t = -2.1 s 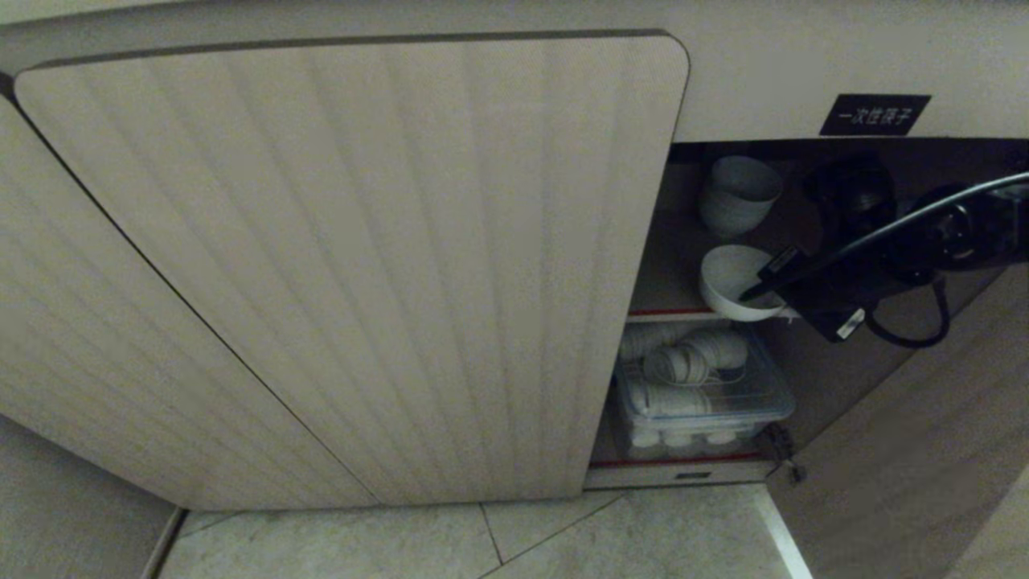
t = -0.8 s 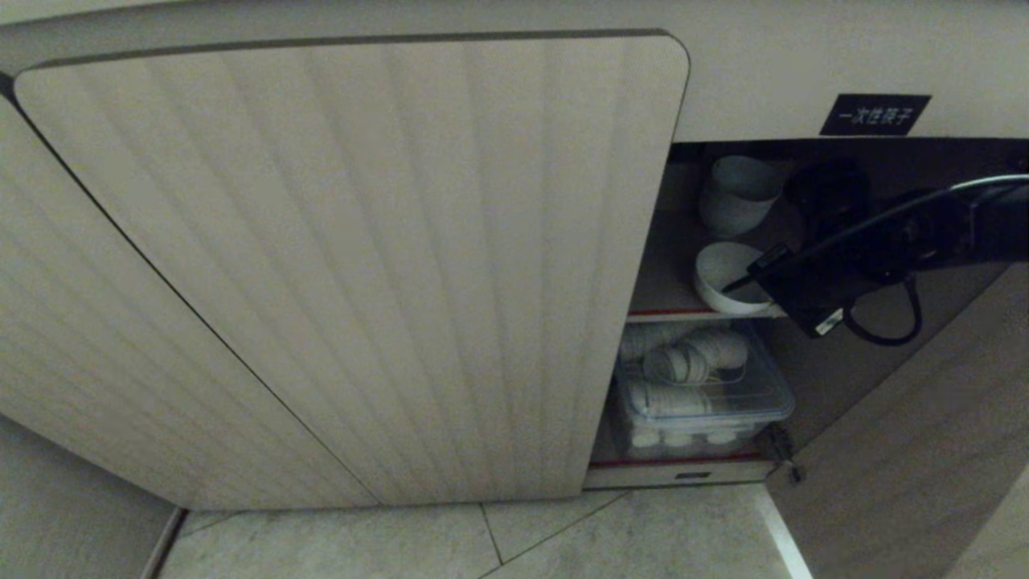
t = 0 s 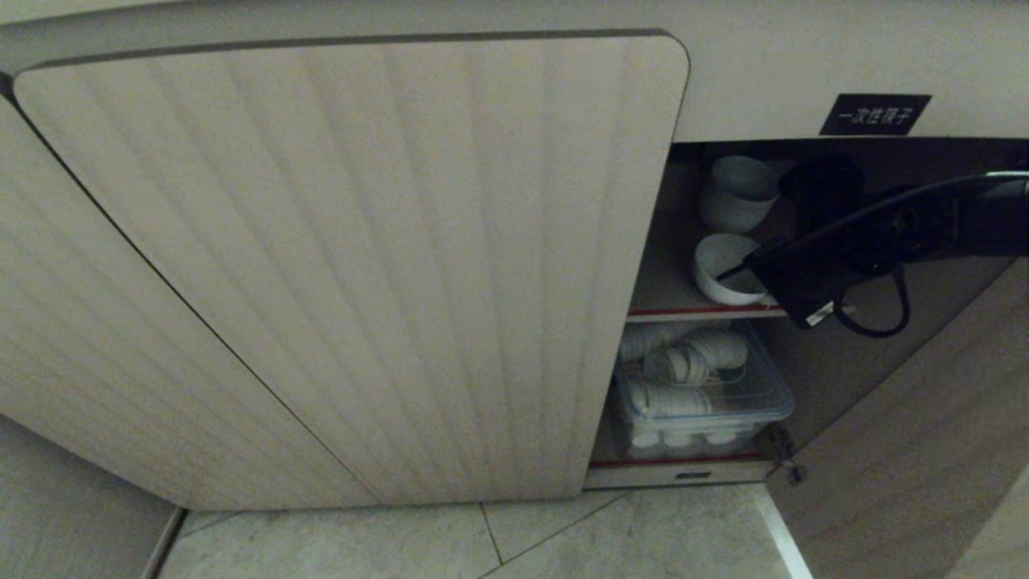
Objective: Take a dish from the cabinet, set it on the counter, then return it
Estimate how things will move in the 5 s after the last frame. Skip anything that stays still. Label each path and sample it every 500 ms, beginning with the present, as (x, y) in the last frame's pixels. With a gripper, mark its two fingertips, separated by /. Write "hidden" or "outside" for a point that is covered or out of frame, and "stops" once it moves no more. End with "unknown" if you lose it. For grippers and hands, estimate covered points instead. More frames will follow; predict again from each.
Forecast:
robot's right gripper: (757, 290)/(761, 295) (755, 289)/(759, 294) (751, 280)/(754, 285) (749, 283)/(752, 288) (746, 285)/(750, 290) (745, 285)/(748, 290) (742, 283)/(746, 288) (741, 284)/(745, 289) (730, 268)/(756, 301) (727, 258)/(762, 304) (728, 256)/(768, 306)

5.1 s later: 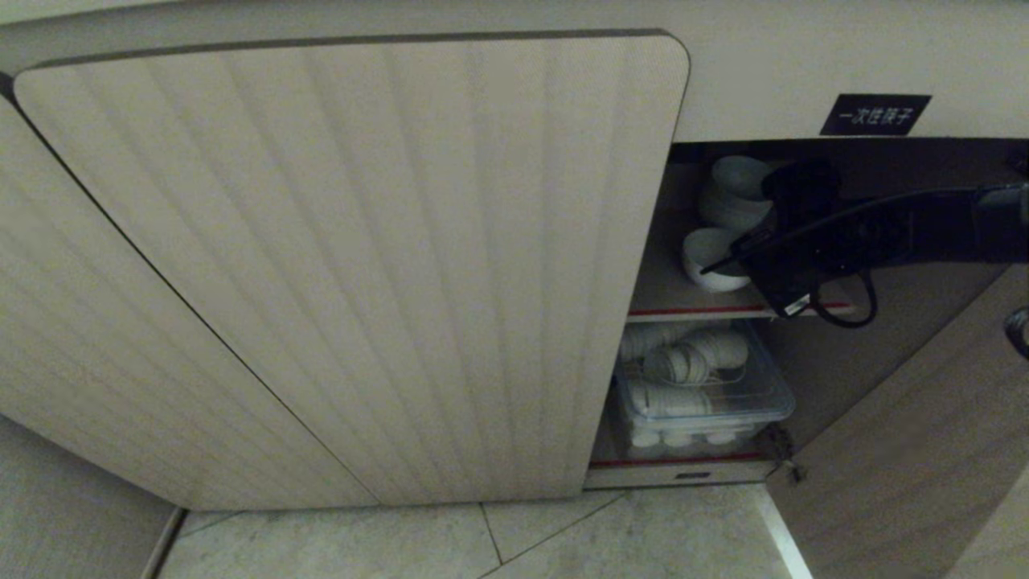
robot's right gripper: (728, 256)/(768, 307) (727, 254)/(773, 304) (727, 253)/(775, 302) (731, 250)/(779, 298) (729, 248)/(781, 293) (729, 245)/(784, 285) (731, 242)/(787, 280) (732, 239)/(793, 272) (733, 240)/(798, 267) stops

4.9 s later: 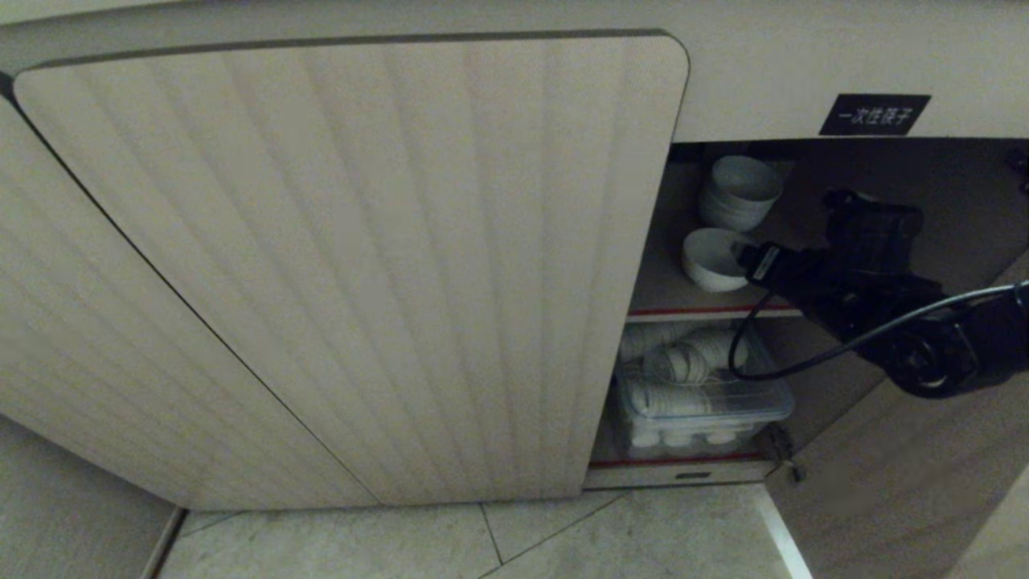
robot's right gripper: (735, 244)/(803, 268) (738, 243)/(808, 265) (746, 246)/(818, 268) (751, 252)/(825, 273) (781, 261)/(806, 268) (802, 272)/(805, 272) (813, 282)/(816, 283) (823, 294)/(826, 294) (847, 312)/(850, 313) (888, 341)/(892, 342) (933, 366)/(937, 367)

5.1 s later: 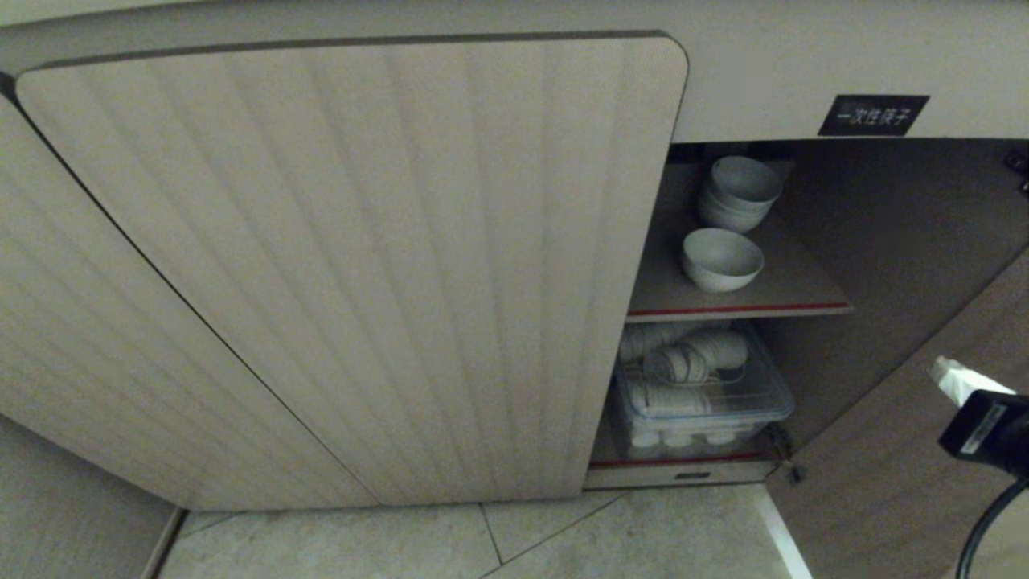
robot's right gripper: (938, 367)/(942, 368) (985, 400)/(990, 400) (1022, 436)/(1026, 437) outside outside outside outside outside stops

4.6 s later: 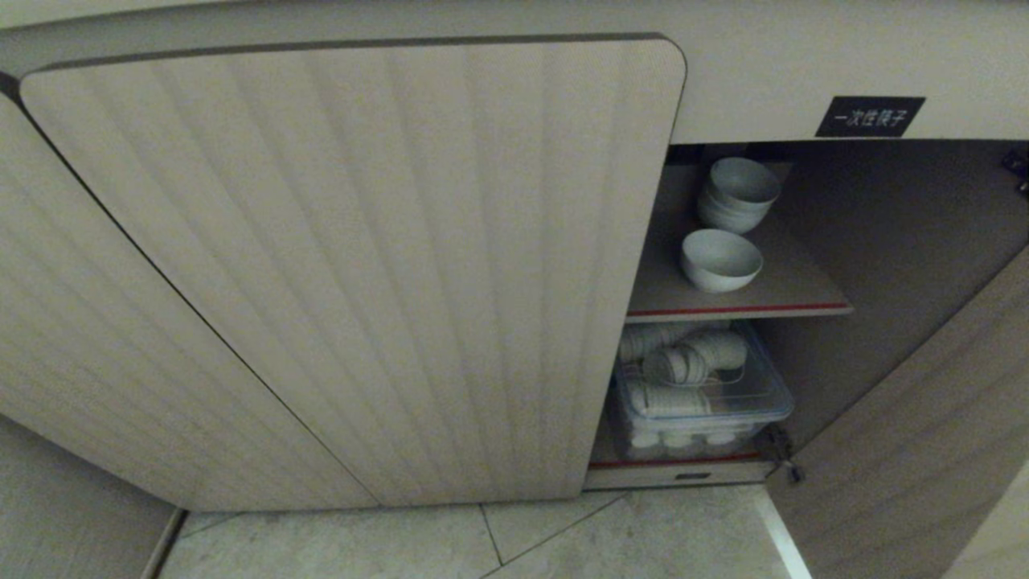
white bowl: (722, 259) (722, 259) (722, 259) (722, 259) (722, 259) (719, 256) (714, 250) (697, 219) (688, 202) stops

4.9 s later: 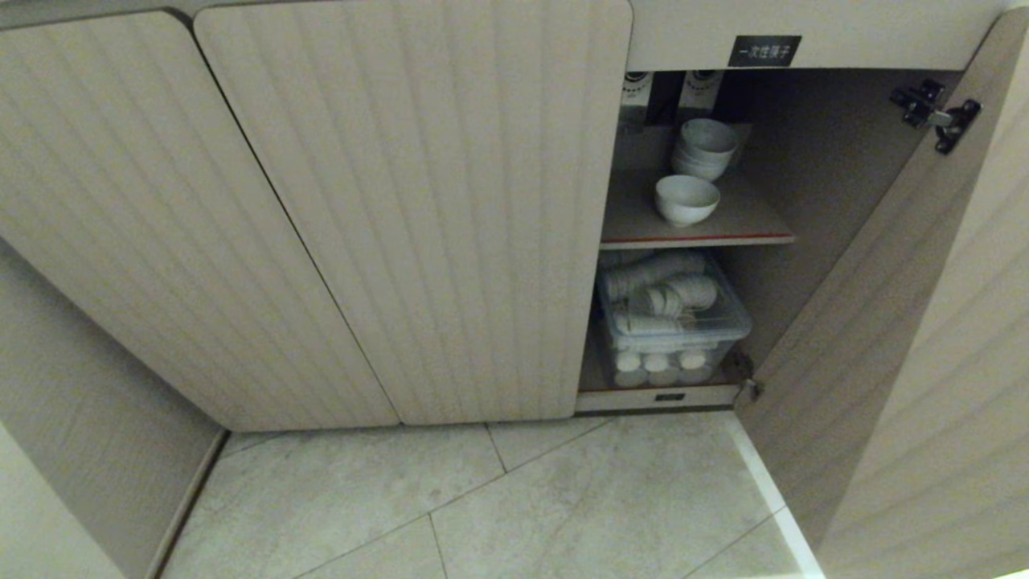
white bowl: (687, 199) (687, 199) (685, 199) (654, 199) (603, 199) (585, 198) stops

